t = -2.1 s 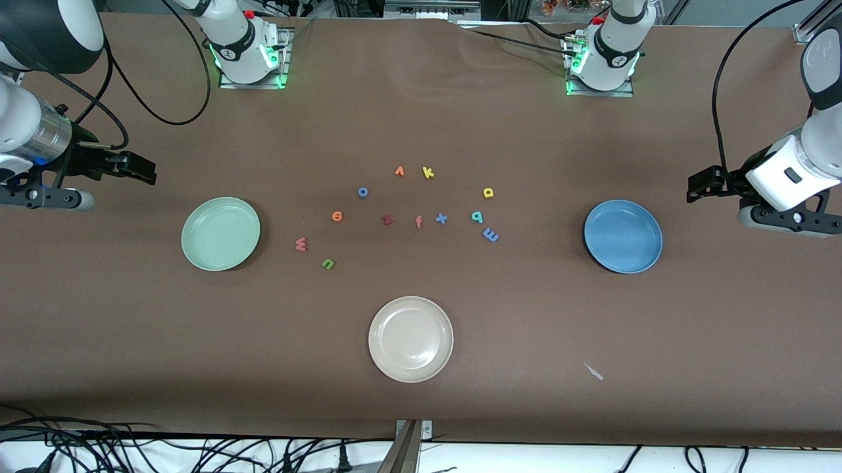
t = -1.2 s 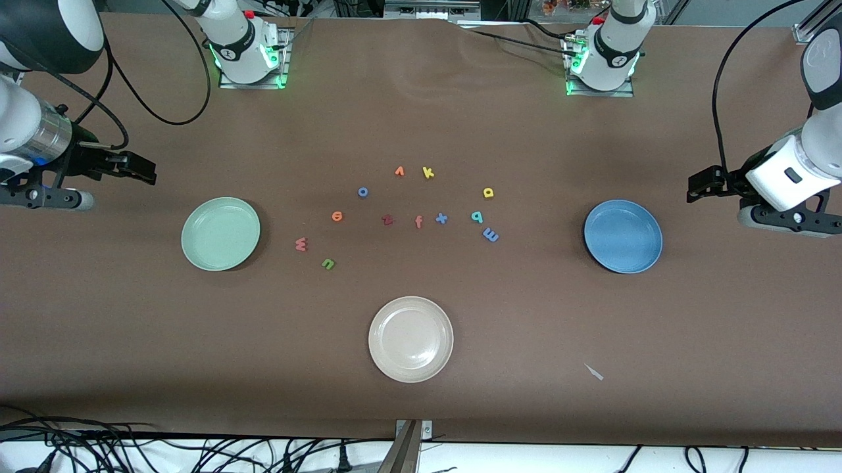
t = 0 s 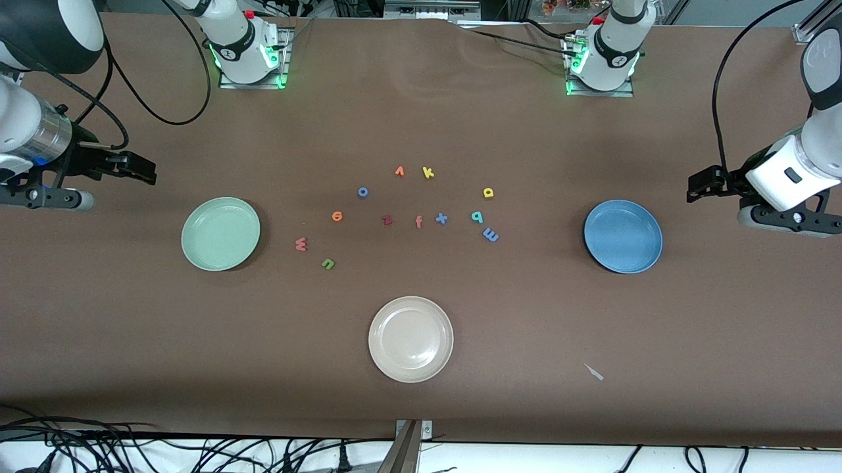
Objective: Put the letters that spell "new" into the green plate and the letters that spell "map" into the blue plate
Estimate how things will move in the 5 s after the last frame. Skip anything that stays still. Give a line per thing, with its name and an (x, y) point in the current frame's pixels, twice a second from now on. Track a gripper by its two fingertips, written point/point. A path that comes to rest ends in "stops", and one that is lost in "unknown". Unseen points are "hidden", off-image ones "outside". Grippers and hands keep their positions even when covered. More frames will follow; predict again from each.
robot's left gripper: (690, 197)/(739, 204) (690, 197)/(739, 204) (690, 197)/(739, 204) (690, 197)/(739, 204) (690, 197)/(739, 204) (690, 197)/(739, 204) (691, 197)/(739, 204) (691, 194)/(739, 202) (691, 194)/(740, 201) (636, 197)/(682, 199) (531, 218)/(569, 213)
robot's right gripper: (104, 177)/(152, 180) (104, 177)/(152, 180) (104, 177)/(152, 180) (104, 177)/(152, 180) (104, 177)/(153, 180) (104, 177)/(153, 180) (104, 177)/(153, 180) (104, 177)/(153, 180) (105, 177)/(154, 181) (130, 183)/(178, 185) (192, 193)/(238, 194)

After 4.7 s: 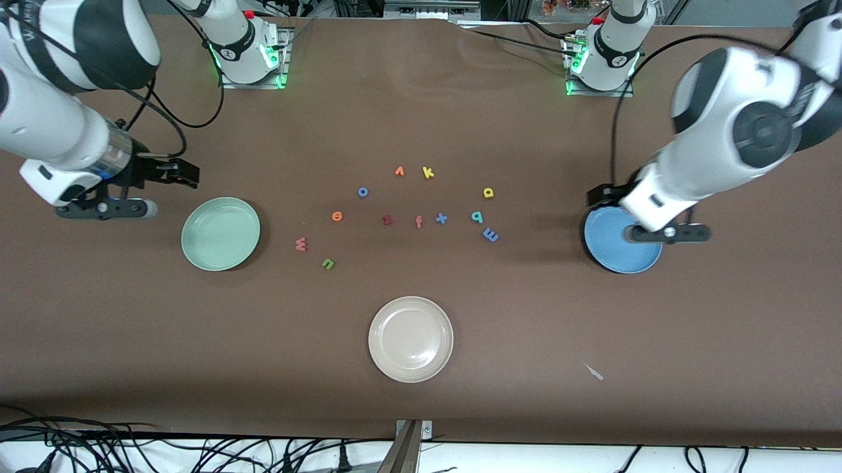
robot's left gripper: (594, 205)/(638, 205) (509, 218)/(544, 212) (487, 213)/(515, 204) (484, 203)/(508, 195) (478, 199)/(499, 193) (478, 197)/(497, 191) (478, 195)/(492, 191) (481, 195)/(489, 192) (517, 210)/(527, 207) (606, 232)/(617, 230) (629, 243)/(639, 241)
robot's right gripper: (146, 185)/(194, 184) (222, 197)/(266, 200) (270, 209)/(310, 214) (295, 212)/(331, 217) (306, 215)/(340, 220) (320, 214)/(352, 220) (323, 214)/(352, 220) (329, 212)/(354, 217) (329, 213)/(352, 217) stops

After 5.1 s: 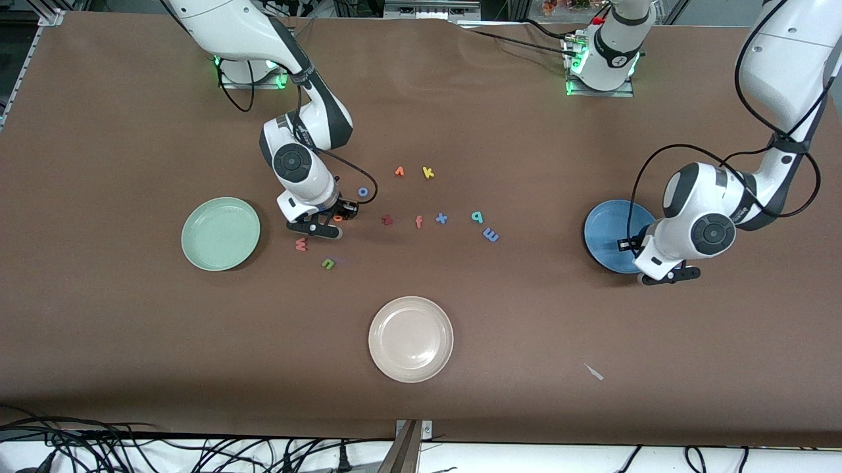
orange letter e: (338, 217) (336, 217) (304, 227) (281, 234) (262, 240) (243, 246) hidden hidden hidden hidden hidden
robot's left gripper: (627, 243)/(637, 242) (618, 248)/(645, 245) (546, 232)/(580, 220) (464, 216)/(494, 203) (462, 224)/(487, 213) (465, 220)/(486, 210) (469, 217)/(480, 213) (474, 221)/(484, 216) (543, 216)/(556, 212) (629, 220)/(642, 218) (621, 230)/(634, 228)
robot's right gripper: (333, 214)/(346, 217) (334, 215)/(344, 217) (313, 221)/(324, 223) (260, 231)/(271, 231) (228, 235)/(240, 235) (219, 240)/(254, 239) (253, 241)/(288, 238) (272, 245)/(306, 243) (288, 247)/(320, 245) (291, 247)/(316, 246) (296, 247)/(307, 247)

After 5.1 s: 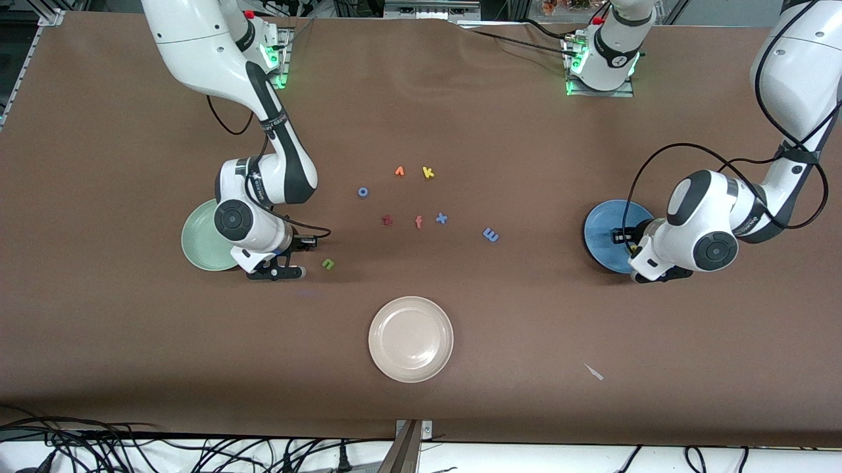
blue letter m: (491, 235) hidden hidden hidden hidden hidden hidden hidden hidden hidden (603, 233)
robot's left gripper: (616, 231)/(636, 228) (557, 226)/(592, 214) (490, 238)/(515, 216) (483, 243)/(503, 221) (481, 242)/(496, 225) (484, 239)/(491, 231) (506, 240)/(514, 233) (592, 224)/(602, 219) (600, 230)/(611, 226) (610, 242)/(647, 231) (683, 213)/(734, 203)
robot's right gripper: (296, 247)/(306, 247) (276, 248)/(286, 248) (239, 242)/(249, 241) (227, 234)/(238, 233) (220, 237)/(251, 233) (255, 246)/(290, 245) (288, 250)/(320, 260) (313, 249)/(341, 266) (312, 250)/(338, 268) (315, 252)/(336, 266) (322, 256)/(332, 263)

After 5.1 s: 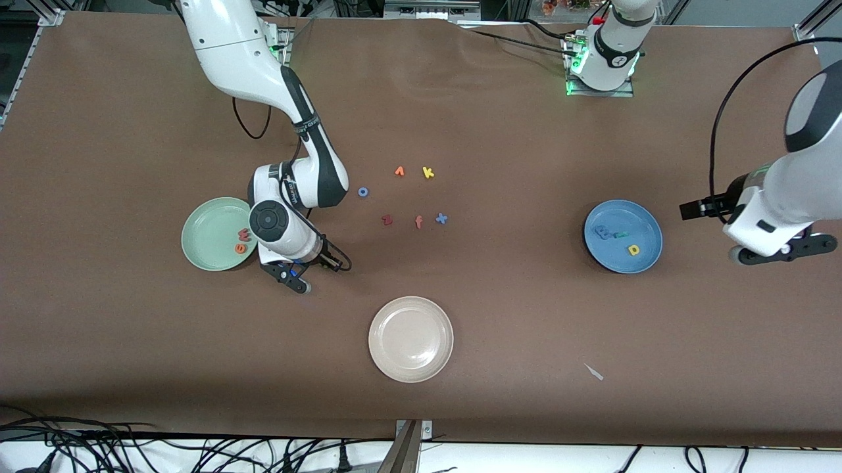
robot's left gripper: (688, 211)/(740, 201) (706, 207)/(761, 203) (705, 217)/(756, 213) (695, 220)/(744, 215) (687, 216)/(734, 215) (690, 213)/(738, 217) (699, 214)/(749, 219) stops
robot's right gripper: (323, 257)/(331, 263) (323, 255)/(331, 260) (289, 248)/(298, 251) (258, 231)/(267, 232) (227, 232)/(238, 232) (215, 224)/(250, 223) (212, 212)/(251, 211) (200, 208)/(242, 205) (162, 193)/(206, 192) (103, 170)/(150, 172) (109, 171)/(157, 171)

